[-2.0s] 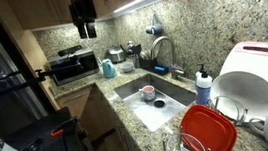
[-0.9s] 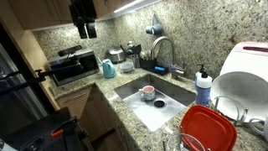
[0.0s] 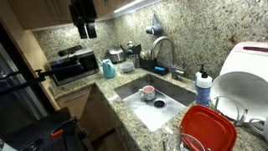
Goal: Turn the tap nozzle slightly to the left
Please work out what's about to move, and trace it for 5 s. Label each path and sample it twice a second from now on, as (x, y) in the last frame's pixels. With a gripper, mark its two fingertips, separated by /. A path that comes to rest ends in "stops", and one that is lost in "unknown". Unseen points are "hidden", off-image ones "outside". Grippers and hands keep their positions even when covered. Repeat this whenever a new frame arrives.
gripper: (93, 39)/(85, 39) (93, 39)/(85, 39) (95, 45)/(87, 45) (115, 64)/(106, 60) (139, 74)/(127, 72) (153, 67)/(140, 65) (154, 66)/(142, 64) (155, 68)/(142, 66) (164, 70)/(150, 69) (175, 62)/(161, 63) (177, 68)/(164, 67)

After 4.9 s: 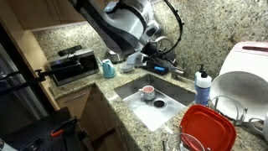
gripper: (177, 65)/(164, 65) (178, 71)/(166, 69) (178, 71)/(166, 70) (179, 70)/(167, 69) (183, 67)/(172, 65) (179, 67)/(169, 65) (173, 62)/(164, 60) (172, 58)/(162, 58) (168, 57)/(159, 58) (165, 57)/(155, 58) (165, 57)/(156, 58)

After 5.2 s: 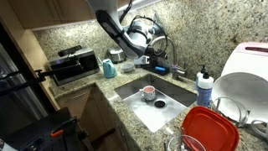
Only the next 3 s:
gripper: (168, 58)/(159, 59) (191, 62)/(179, 62) (192, 73)/(180, 73) (177, 81)/(165, 82) (163, 75)/(151, 78) (151, 60)/(138, 67) (145, 43)/(133, 51)

